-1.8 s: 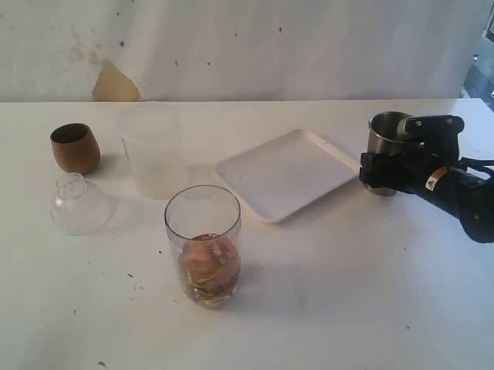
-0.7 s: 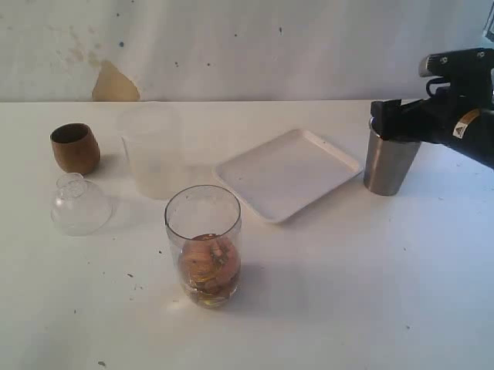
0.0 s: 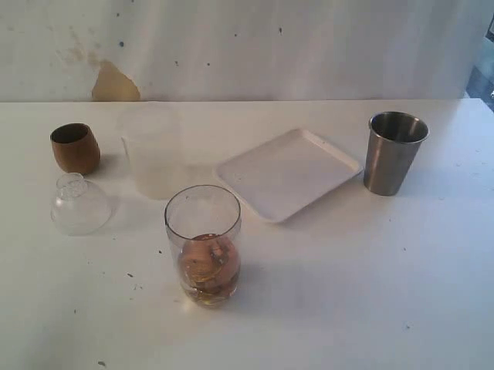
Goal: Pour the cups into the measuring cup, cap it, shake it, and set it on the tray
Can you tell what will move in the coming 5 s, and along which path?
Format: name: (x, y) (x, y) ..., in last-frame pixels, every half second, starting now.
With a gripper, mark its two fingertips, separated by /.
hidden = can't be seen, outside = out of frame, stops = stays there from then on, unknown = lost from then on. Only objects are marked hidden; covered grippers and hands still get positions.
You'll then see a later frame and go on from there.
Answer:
robot's left gripper: outside outside outside outside outside outside outside outside outside/(53, 136) (39, 148)/(85, 147) (46, 156)/(90, 155)

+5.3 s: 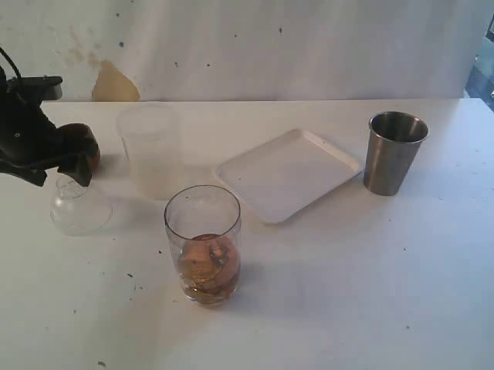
clear domed shaker lid: (80, 205) (80, 205) (106, 198) (131, 190) (155, 189) (177, 193) (200, 196) (205, 197) stops
robot's left gripper: (46, 180)/(90, 180) (59, 188)/(90, 188) (42, 175)/(72, 177) (68, 154)/(102, 161) (159, 137)/(194, 147) (178, 166)/(210, 179) (185, 163)/(231, 183) (197, 135)/(198, 135) (213, 172)/(213, 172) (213, 153)/(216, 155) (160, 80)/(235, 119)

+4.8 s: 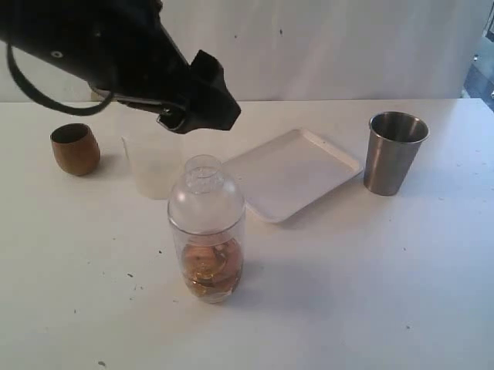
clear domed shaker lid: (206, 197) (206, 197) (206, 197) (209, 195) (212, 194) (223, 179) (208, 134) (171, 93) (157, 72) (137, 52) (96, 37)
clear measuring shaker cup with brown pieces: (208, 246) (208, 246) (208, 246) (210, 246) (213, 245) (224, 235) (214, 198) (179, 166) (167, 146) (147, 125) (92, 104)
robot's left gripper: (174, 83)/(234, 118) (124, 112)/(199, 145) (103, 228)/(165, 278) (155, 242)/(212, 285) (196, 224)/(250, 263) (214, 215)/(260, 248) (157, 88)/(214, 99) (188, 121)/(241, 151) (194, 128)/(247, 156) (127, 88)/(186, 110) (4, 45)/(70, 58)

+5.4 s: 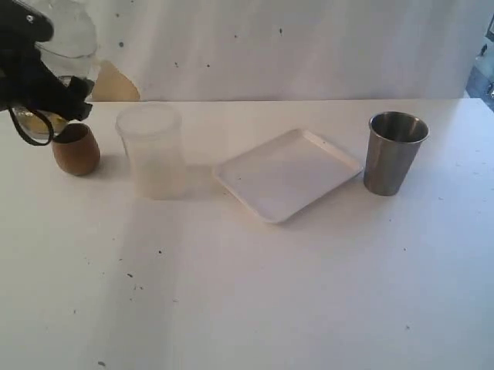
clear domed shaker lid: (63, 25) (99, 55) (109, 68) (104, 69) (98, 70) (101, 72) (95, 54) (95, 54) (95, 54) (95, 53) (94, 49)
clear measuring shaker cup with brown pieces: (48, 86) (53, 82) (51, 77) (43, 69) (35, 62) (37, 55) (37, 28) (37, 28) (37, 28) (38, 26) (44, 20)
robot's left gripper: (38, 52)/(91, 85) (67, 41)/(98, 91) (78, 45)/(91, 100) (80, 29)/(85, 85) (67, 26)/(67, 81) (69, 24)/(64, 78) (69, 3)/(61, 57) (69, 3)/(60, 56) (69, 2)/(60, 56) (69, 2)/(60, 55) outside/(56, 45)

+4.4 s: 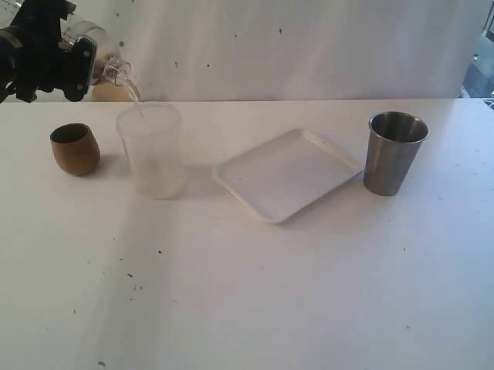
clear domed shaker lid: (95, 54) (94, 50) (96, 50) (101, 52) (106, 52) (109, 43) (112, 42) (121, 52) (131, 60) stops
clear measuring shaker cup with brown pieces: (37, 28) (43, 21) (49, 18) (57, 17) (65, 16) (72, 11) (78, 9) (92, 14) (107, 18) stops
robot's left gripper: (69, 2)/(60, 56) outside/(59, 52) outside/(56, 40) outside/(57, 39) outside/(68, 32) outside/(72, 21) outside/(76, 20) outside/(88, 21) outside/(100, 28) stops

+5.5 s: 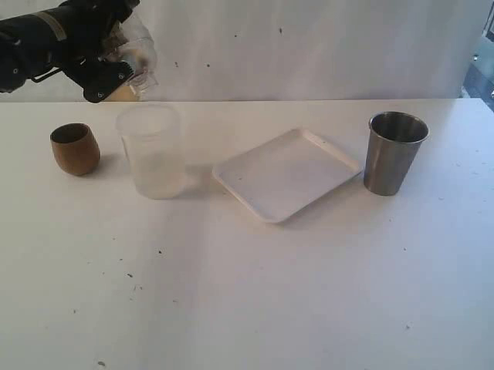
clear domed shaker lid: (131, 60) hidden hidden hidden hidden (283, 88) (283, 95) (284, 100) stops
clear measuring shaker cup with brown pieces: (107, 18) (78, 27) (67, 26) (124, 57) (198, 97) (272, 137) (283, 151) stops
robot's left gripper: outside/(100, 29) outside/(115, 33) outside (57, 15)/outside (241, 46)/(293, 44) (273, 112)/(319, 118) (272, 124)/(316, 140) (270, 92)/(326, 113) outside/(333, 13) outside outside

